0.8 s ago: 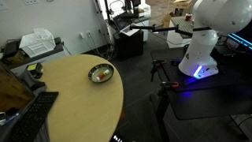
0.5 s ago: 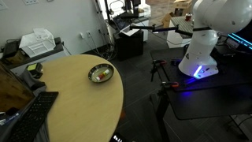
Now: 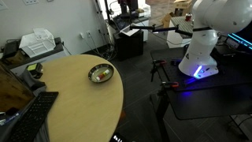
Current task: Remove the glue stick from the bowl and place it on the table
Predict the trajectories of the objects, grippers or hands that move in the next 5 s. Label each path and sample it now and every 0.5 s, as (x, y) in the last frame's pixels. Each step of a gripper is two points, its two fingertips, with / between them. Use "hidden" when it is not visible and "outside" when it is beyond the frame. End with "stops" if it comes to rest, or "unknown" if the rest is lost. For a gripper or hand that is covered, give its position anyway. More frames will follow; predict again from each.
glue stick: (103, 75) (103, 75) (103, 75) (103, 75) (103, 75) (103, 75) (103, 75) (101, 75) (94, 67) (88, 64) (87, 67)
robot gripper: (134, 21)/(124, 17) (116, 38)/(105, 36) (110, 58)/(101, 53) (107, 62)/(100, 56) (107, 68)/(100, 63) (105, 74)/(99, 69) (103, 77)/(100, 73) (101, 76)/(99, 73) (93, 69)/(92, 66) (88, 66)/(86, 63) (86, 68)/(85, 65)

